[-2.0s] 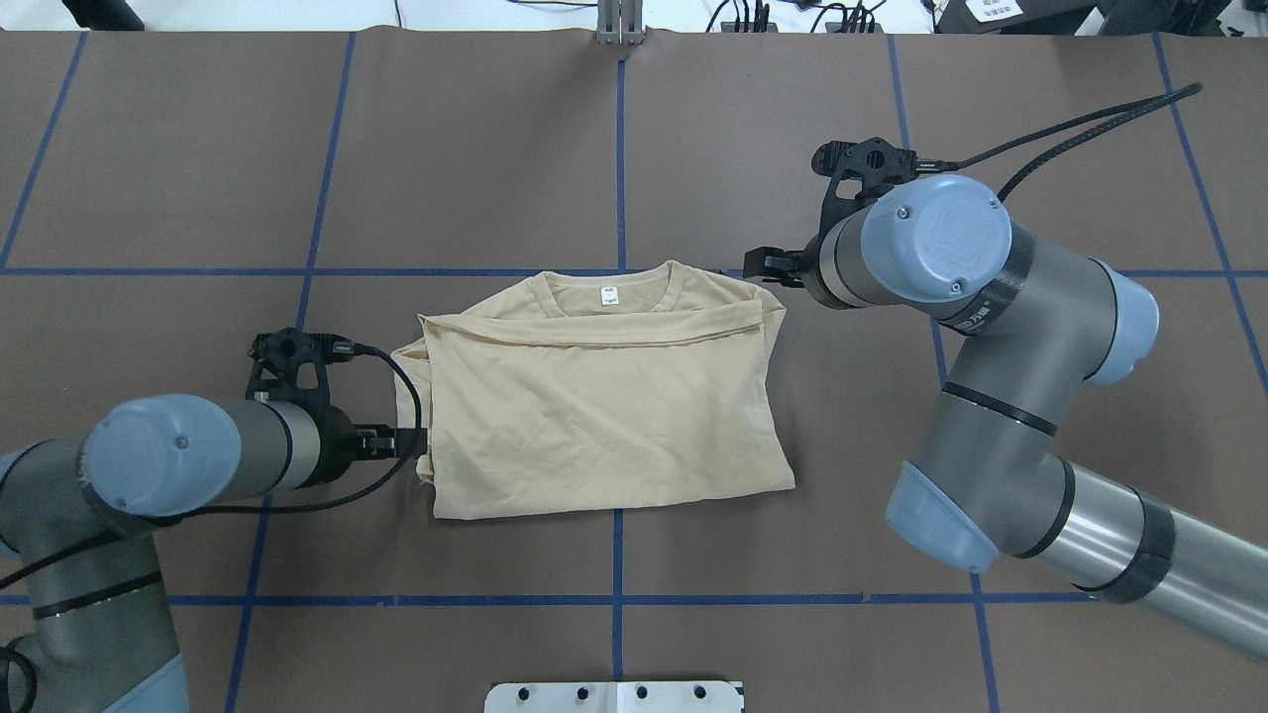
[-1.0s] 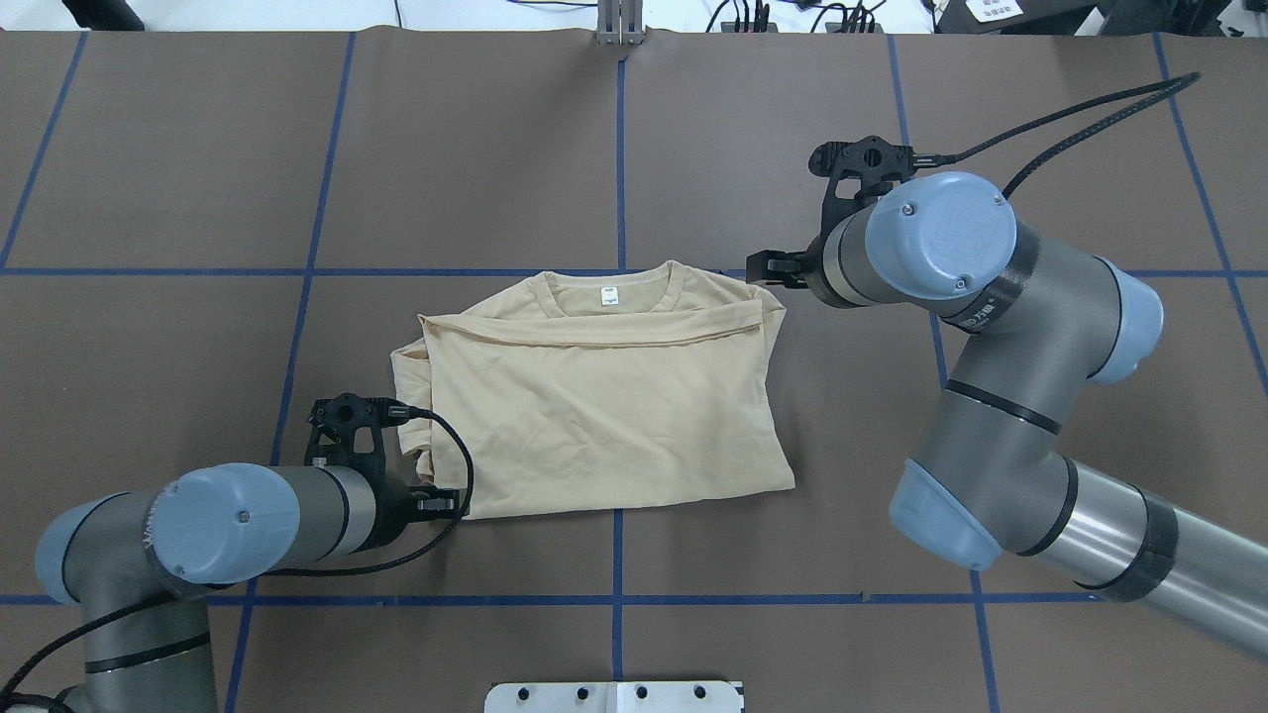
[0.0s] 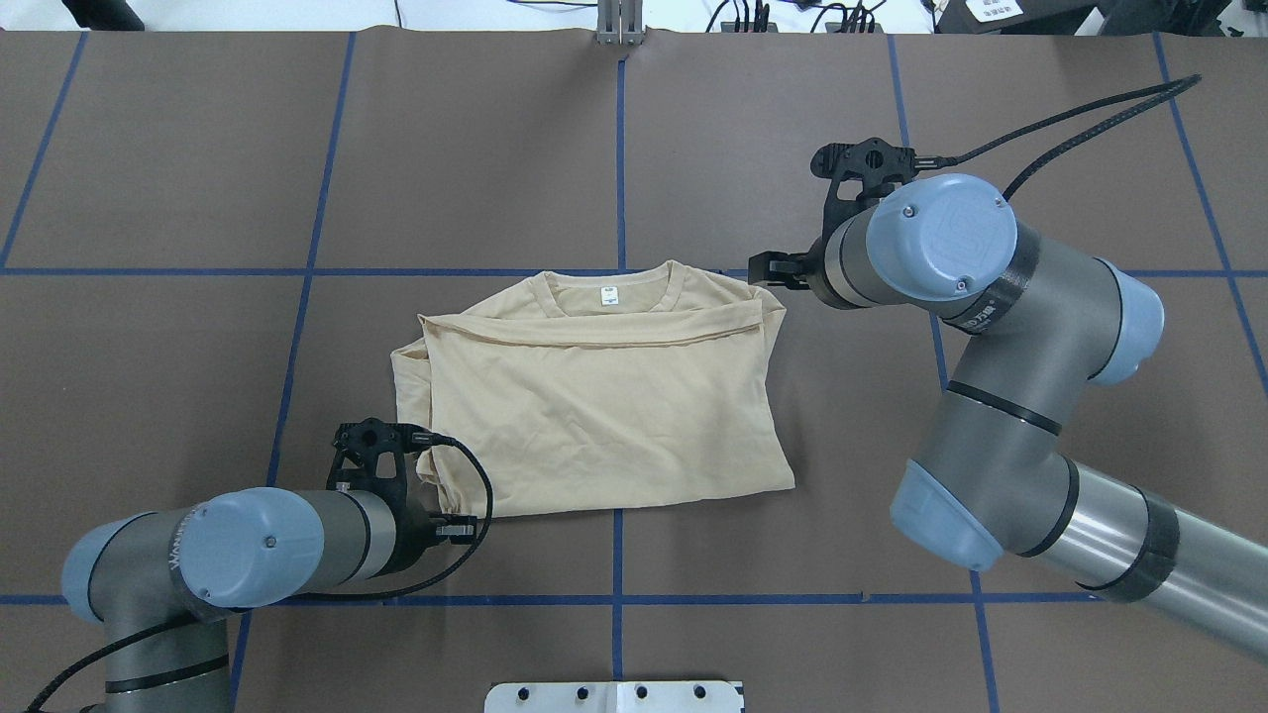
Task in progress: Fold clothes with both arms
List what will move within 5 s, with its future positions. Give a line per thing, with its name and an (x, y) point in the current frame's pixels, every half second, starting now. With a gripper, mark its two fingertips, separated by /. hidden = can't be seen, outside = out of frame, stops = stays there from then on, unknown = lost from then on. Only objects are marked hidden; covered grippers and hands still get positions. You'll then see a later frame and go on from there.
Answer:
cream T-shirt: (598, 394) (598, 394) (598, 394) (598, 394) (598, 394) (598, 394) (598, 394) (598, 394) (598, 394) (583, 384) (555, 353)
robot's left gripper: (457, 522)/(457, 522) (408, 472)/(409, 472) (333, 341)/(334, 341) (347, 367)/(393, 373) (397, 475)/(469, 479) (427, 513)/(487, 515) (436, 500)/(478, 501) (431, 491)/(471, 492) (451, 493)/(453, 493) (414, 425)/(415, 425) (378, 298)/(379, 298)

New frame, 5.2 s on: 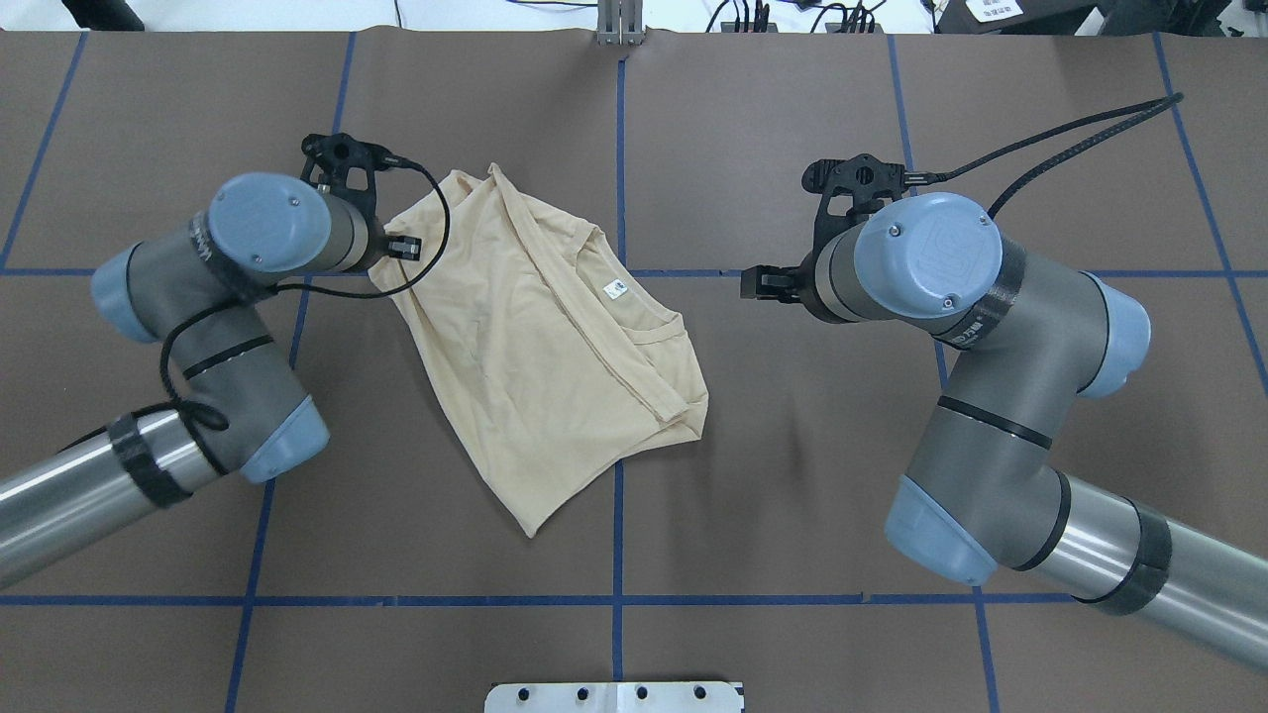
cream T-shirt: (545, 341) (527, 293) (521, 287) (521, 287) (521, 287) (521, 287) (521, 287) (538, 301) (575, 329) (590, 341) (590, 341)
robot's left gripper: (390, 247)/(391, 247) (451, 136)/(452, 136) (396, 134)/(435, 148) (343, 166)/(411, 187) (347, 177)/(415, 195) (343, 181)/(412, 199) (344, 183)/(413, 201) (348, 186)/(416, 204) (354, 193)/(422, 210) stops
robot's right gripper: (762, 291)/(841, 295) (759, 297)/(837, 301) (715, 307)/(792, 317) (628, 310)/(700, 327) (612, 330)/(666, 341) (625, 338)/(662, 344) (638, 341)/(645, 342) (686, 358)/(687, 358) (726, 408)/(728, 408) (682, 414)/(732, 418) (631, 391)/(706, 398)

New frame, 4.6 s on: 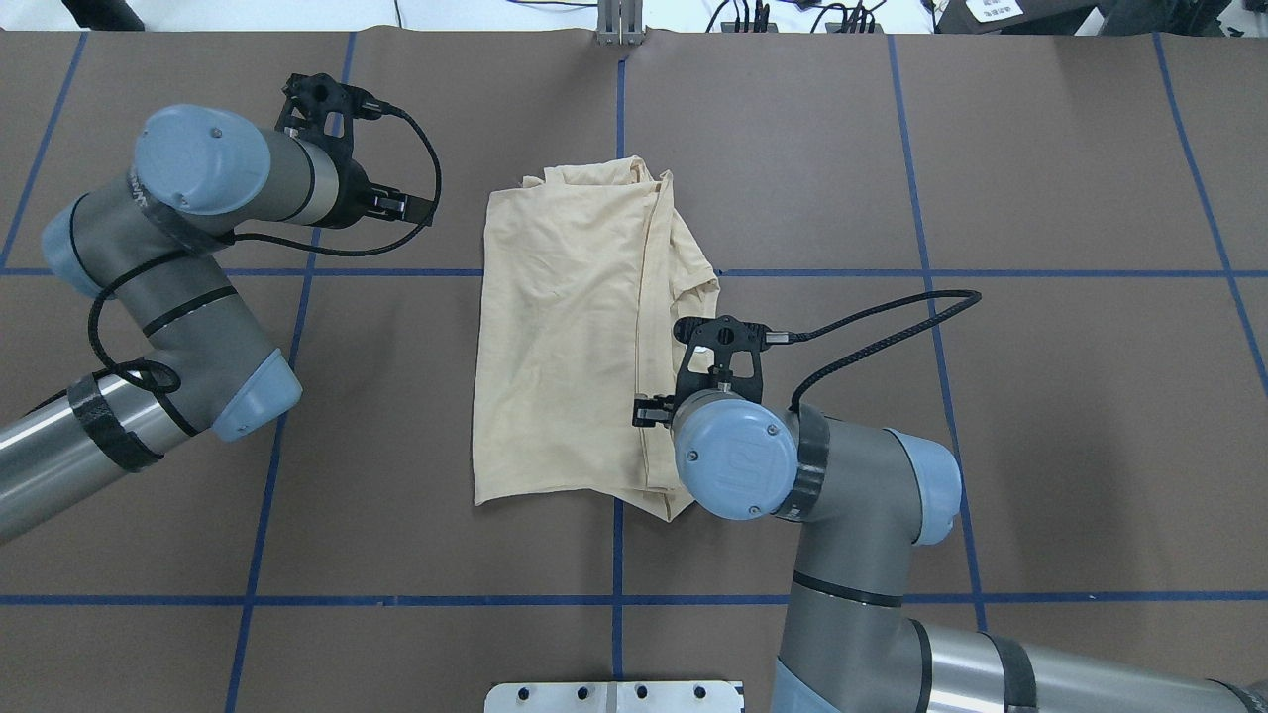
cream T-shirt: (590, 341) (590, 341) (590, 341) (590, 341) (590, 341) (590, 341) (595, 341) (616, 344) stops
robot's right gripper: (664, 406)/(728, 412) (628, 387)/(702, 395) (623, 383)/(694, 390) (636, 389)/(706, 391) (627, 390)/(697, 391) (633, 393)/(702, 393) (641, 394)/(709, 392) (673, 389)/(740, 382) (687, 374)/(755, 365) (731, 364)/(799, 353) (788, 370)/(861, 357)

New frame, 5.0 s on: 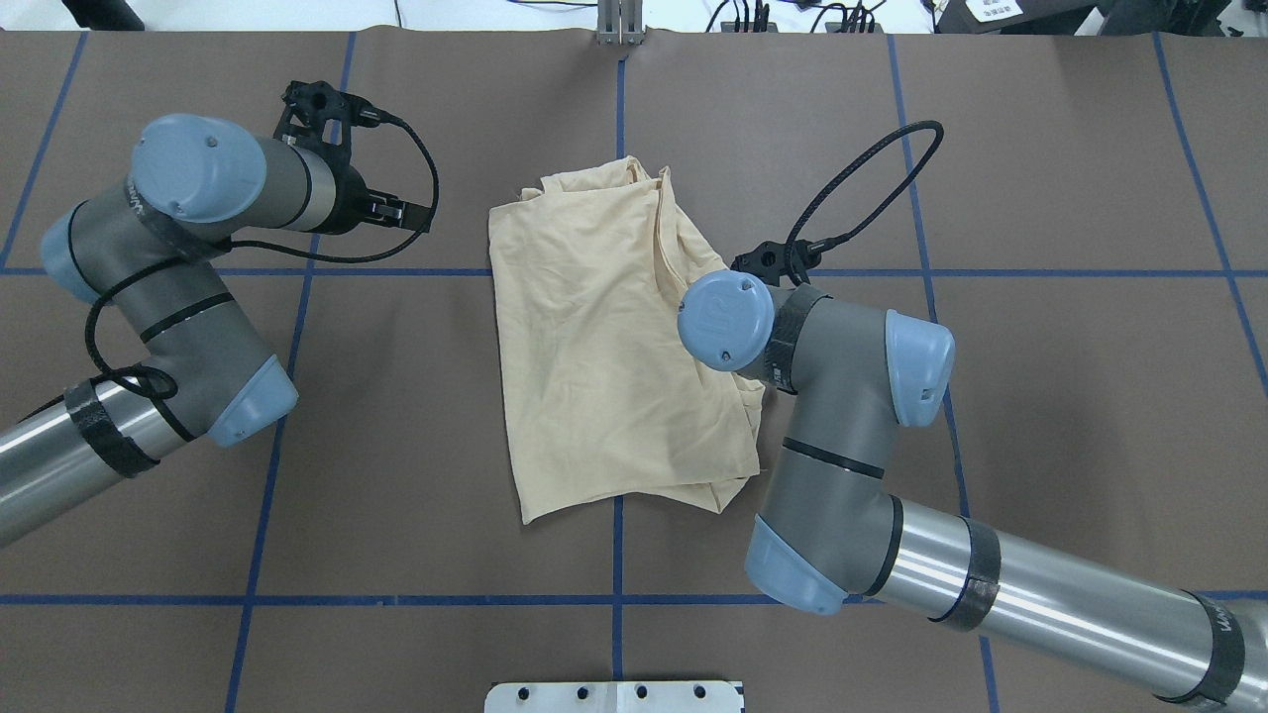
robot's left gripper: (358, 201)/(424, 220) (357, 202)/(423, 220) (354, 205)/(420, 222) (351, 207)/(417, 224) (351, 206)/(418, 224) (351, 206)/(418, 224) (353, 205)/(420, 223) (364, 212)/(431, 227) (458, 323)/(527, 322) (512, 456)/(583, 446) (531, 479)/(580, 472)
robot's right gripper: (785, 369)/(858, 356) (689, 317)/(763, 309) (654, 296)/(718, 290) (677, 296)/(697, 293) (706, 293)/(707, 293) (732, 296)/(758, 293) (727, 263)/(796, 257) (772, 256)/(848, 249) (837, 295)/(919, 288) (839, 337)/(916, 334) (838, 344)/(915, 340)

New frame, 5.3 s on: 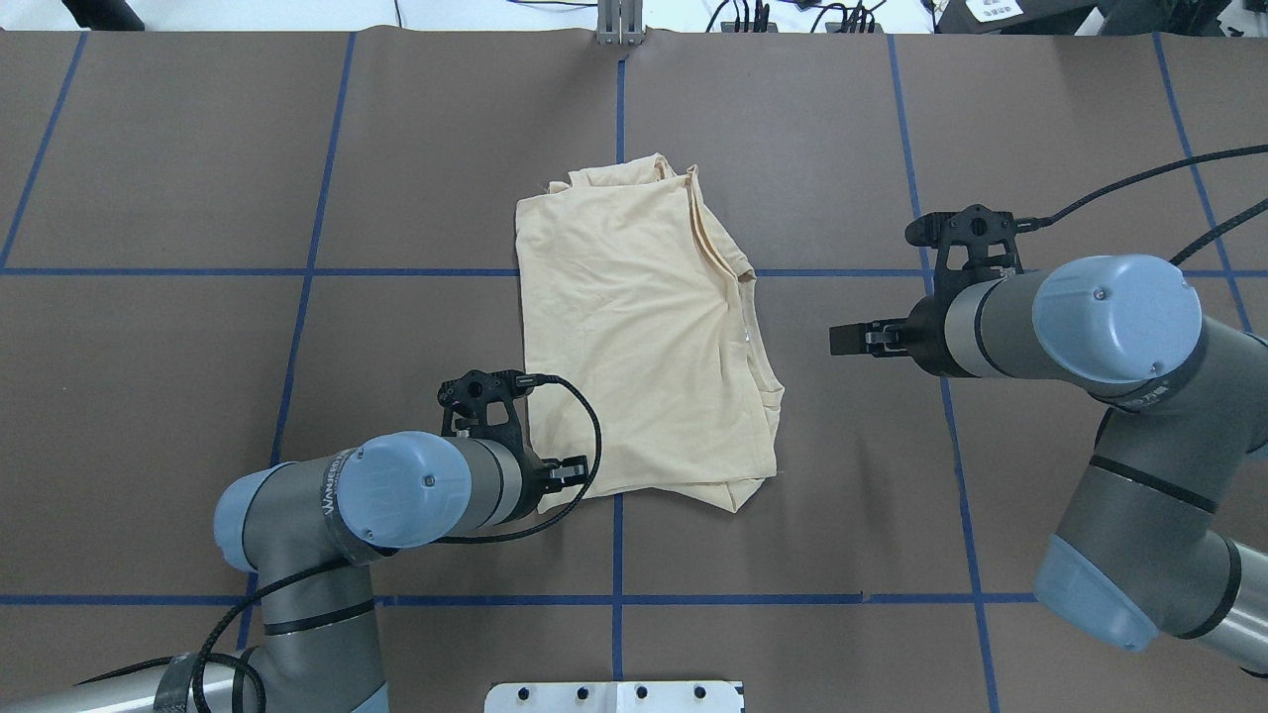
robot's left gripper: (533, 481)/(578, 475) (536, 494)/(580, 488) (546, 494)/(568, 491) (548, 489)/(548, 489) (510, 499)/(511, 498) stops
robot's right gripper: (839, 343)/(915, 340) (838, 345)/(914, 341) (834, 345)/(910, 342) (823, 356)/(899, 353) (750, 404)/(830, 410) (707, 461)/(785, 474) (707, 484)/(758, 502) (698, 484)/(739, 502) (702, 486)/(744, 505) (703, 490)/(739, 506) (704, 493)/(722, 501)

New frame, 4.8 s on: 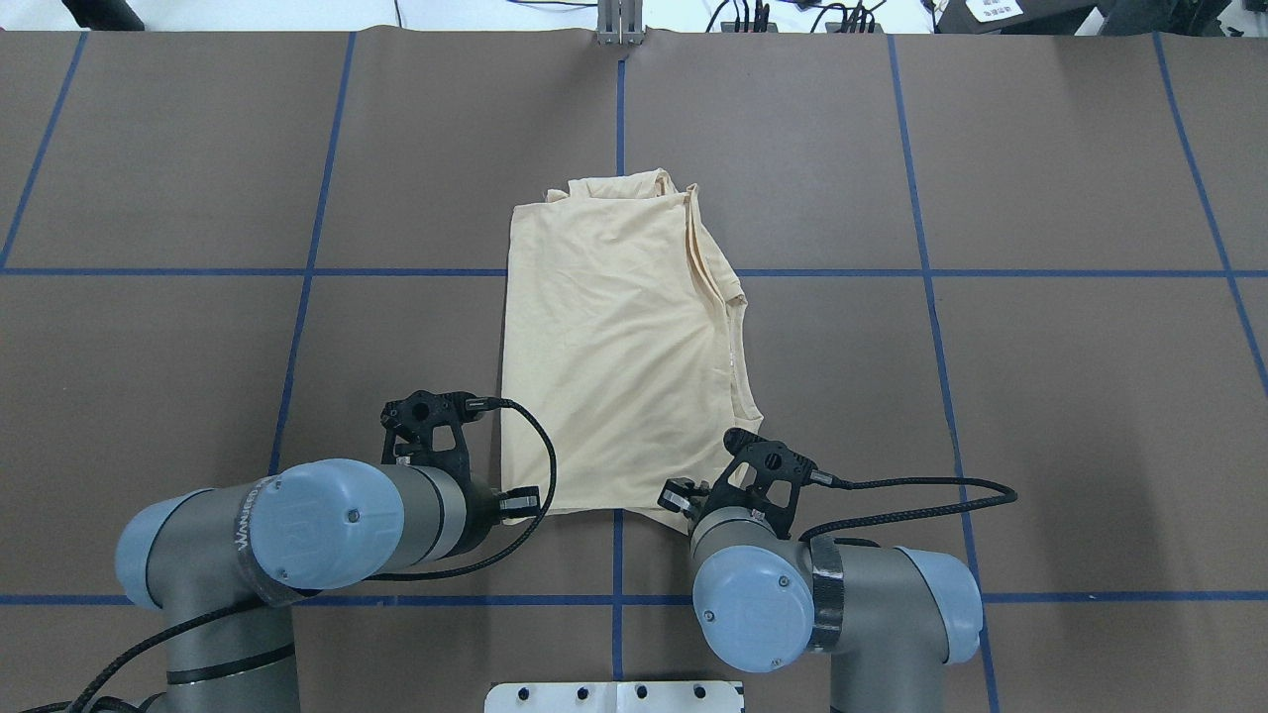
cream T-shirt: (622, 355) (622, 355) (622, 367) (620, 397) (629, 506) (627, 485) (621, 450) (620, 435) stops
robot's left gripper: (511, 505)/(511, 505) (510, 505)/(511, 505) (512, 505)/(513, 505) (531, 552)/(532, 552) (517, 657)/(518, 657) (508, 590)/(509, 590) (496, 482)/(497, 482) (494, 407)/(495, 406) (491, 381)/(492, 381) (497, 376)/(498, 375) (481, 352)/(499, 353)
robot's right gripper: (700, 490)/(730, 504) (706, 494)/(721, 501) (705, 490)/(707, 491) (704, 523)/(707, 524) (726, 615)/(730, 616) (710, 522)/(713, 523) (717, 428)/(721, 429) (713, 380)/(716, 381) (687, 343)/(690, 344) (686, 338)/(688, 339) (685, 321)/(718, 331)

